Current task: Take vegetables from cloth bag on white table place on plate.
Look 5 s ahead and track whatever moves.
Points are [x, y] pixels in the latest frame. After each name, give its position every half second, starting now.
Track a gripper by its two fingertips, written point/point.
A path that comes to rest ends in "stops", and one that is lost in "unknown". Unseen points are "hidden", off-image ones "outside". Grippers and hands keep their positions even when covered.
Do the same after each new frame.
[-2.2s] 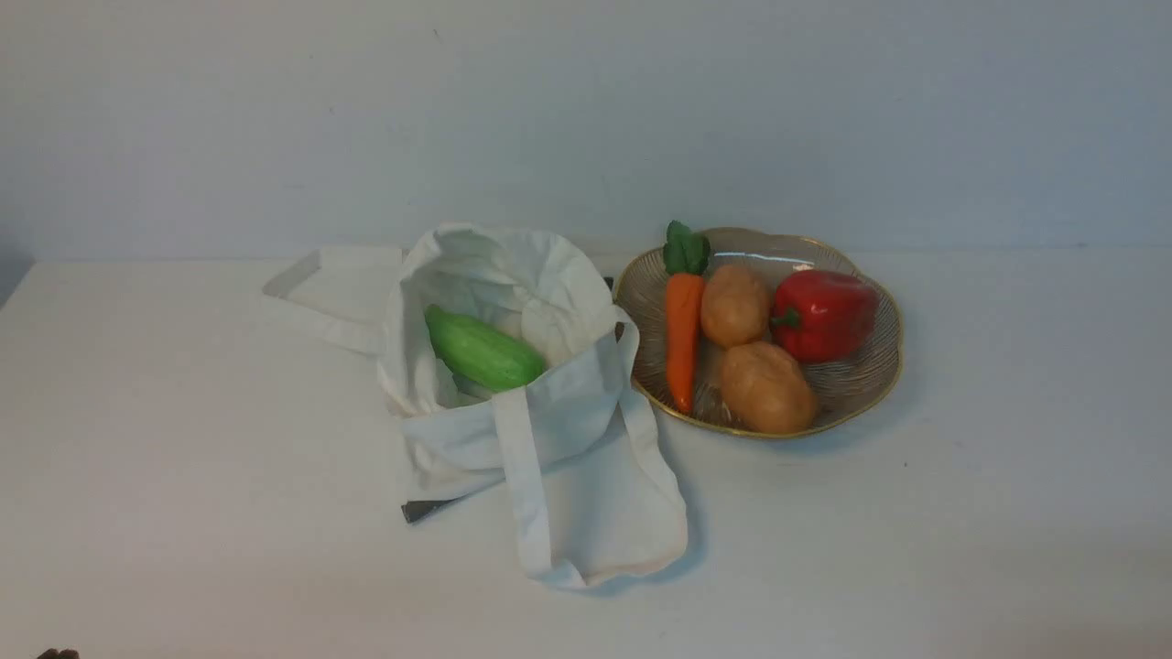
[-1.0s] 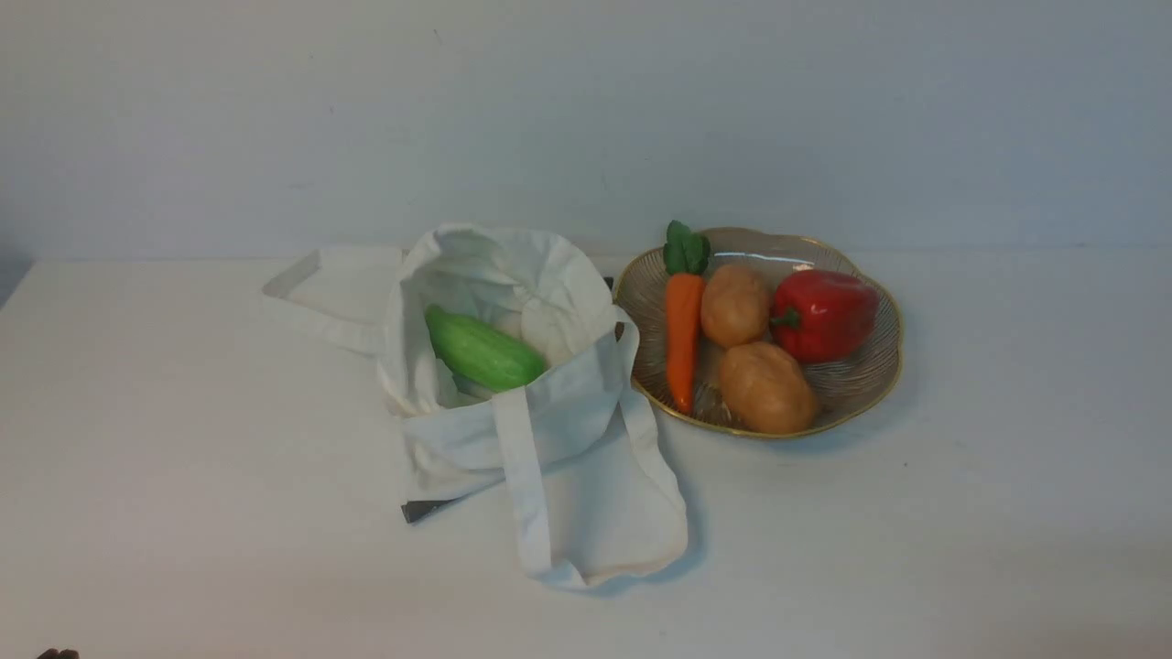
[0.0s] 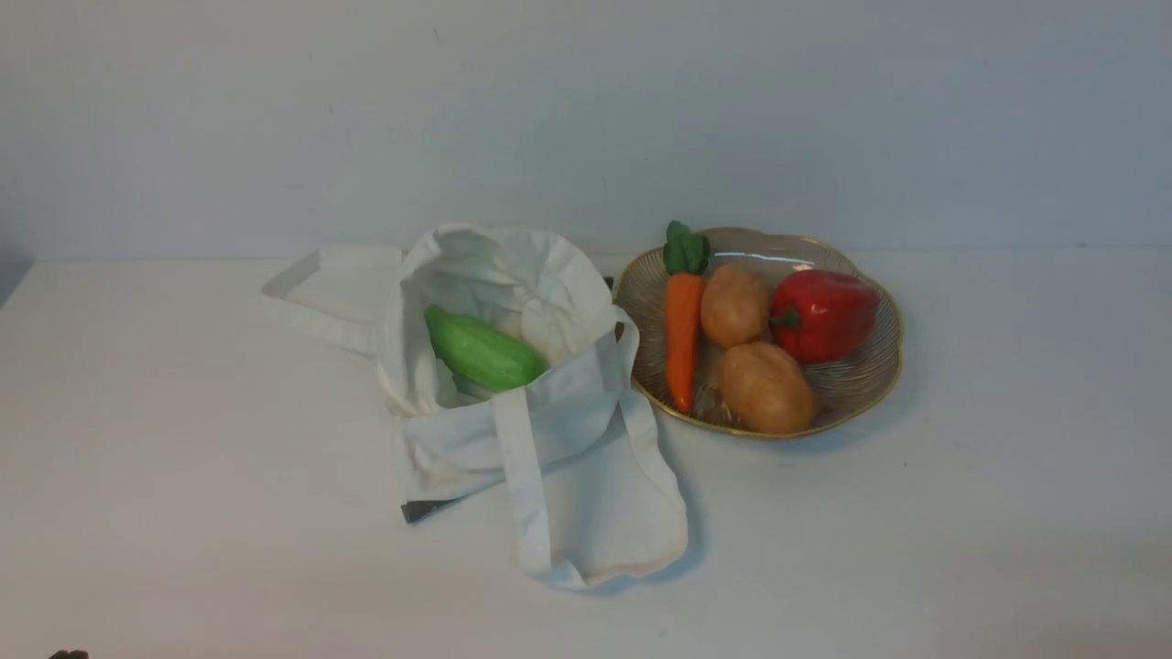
green cucumber: [483, 350] [483, 350] [483, 350] [483, 350] [483, 350] [483, 350] [484, 351] [487, 353] [486, 305] [609, 265] [715, 263]
robot's left gripper: outside [205, 649]/[205, 649] [214, 533]/[214, 533] [325, 416]/[325, 416] [453, 363]/[477, 366] [488, 315]/[547, 306] [472, 336]/[519, 305] [480, 373]/[523, 342] [485, 330]/[527, 310] [554, 223]/[611, 211] [745, 292]/[800, 298]

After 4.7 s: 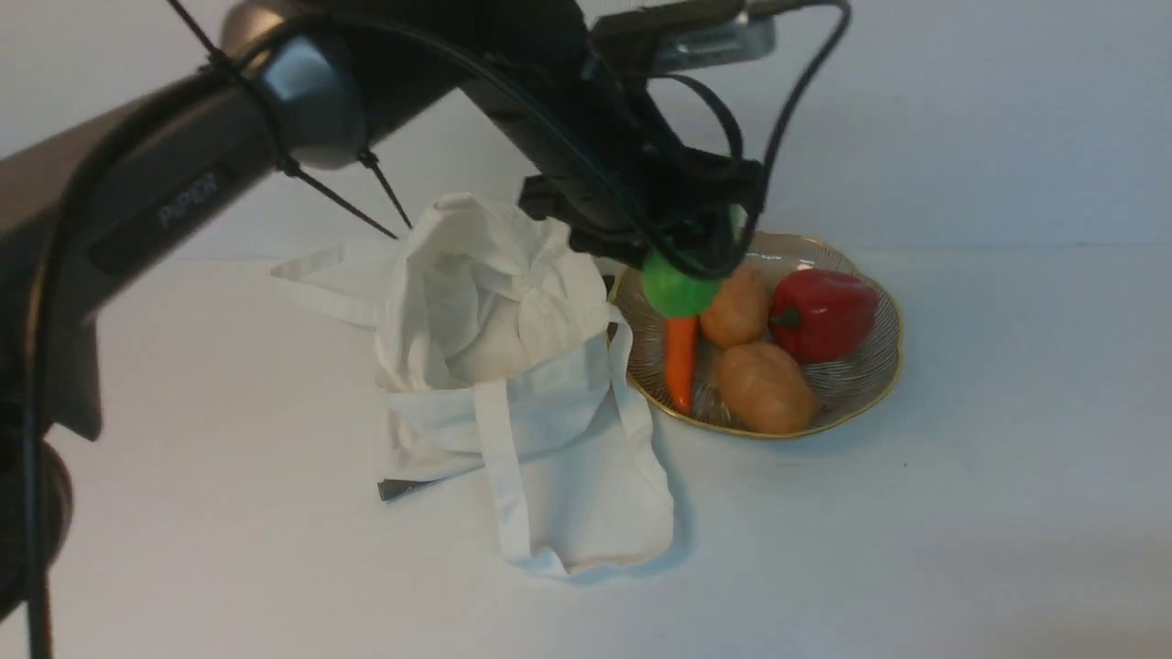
green cucumber: [692, 260] [730, 265] [728, 298] [715, 338] stops
robot's left gripper: [679, 247]/[737, 245] [728, 279]/[779, 290] [711, 282]/[789, 316] [656, 153]/[663, 157] [398, 130]/[398, 130] [314, 541]/[314, 541] [326, 645]/[326, 645] [245, 651]/[245, 651] [12, 656]/[12, 656] outside outside

